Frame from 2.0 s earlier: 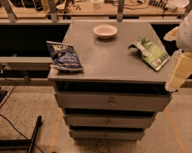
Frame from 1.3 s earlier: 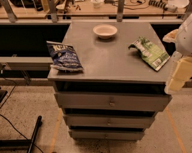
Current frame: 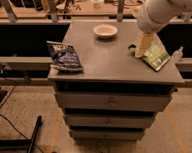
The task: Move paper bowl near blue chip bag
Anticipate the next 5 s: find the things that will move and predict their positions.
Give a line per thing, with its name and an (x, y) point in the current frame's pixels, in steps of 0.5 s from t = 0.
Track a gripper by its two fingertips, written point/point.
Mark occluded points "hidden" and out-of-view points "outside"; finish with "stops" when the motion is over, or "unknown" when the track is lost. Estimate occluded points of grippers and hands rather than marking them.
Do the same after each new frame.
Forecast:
robot gripper: (131, 7)/(137, 56) (127, 4)/(131, 51) (120, 2)/(122, 42) (114, 0)/(114, 37) (112, 0)/(111, 39) (110, 1)/(108, 41) (110, 4)/(107, 42) (109, 11)/(106, 37) (107, 21)/(106, 31) (106, 17)/(106, 37) (106, 14)/(107, 42)

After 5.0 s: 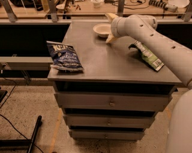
white paper bowl: (105, 30) (105, 30) (105, 30) (105, 30) (105, 29) (104, 23) (103, 17) (103, 15) (90, 15) (89, 17) (80, 16)
robot gripper: (106, 14)/(107, 42) (105, 15)/(107, 42) (106, 21)/(106, 37) (107, 26)/(107, 33) (107, 27)/(107, 32) (107, 24)/(106, 29) (106, 22)/(106, 26) (106, 20)/(106, 25) (96, 21)/(96, 25) (95, 22)/(95, 26) (88, 21)/(88, 25)

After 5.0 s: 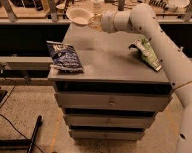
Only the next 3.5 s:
white paper bowl: (80, 16) (74, 20) (74, 26) (73, 35) (74, 39) (75, 40) stops
robot gripper: (88, 21)/(88, 25) (84, 23)/(84, 27) (84, 28)/(84, 32) (84, 37)/(85, 40) (82, 37)/(87, 46) (79, 34)/(90, 49) (75, 21)/(94, 55) (79, 17)/(98, 53)

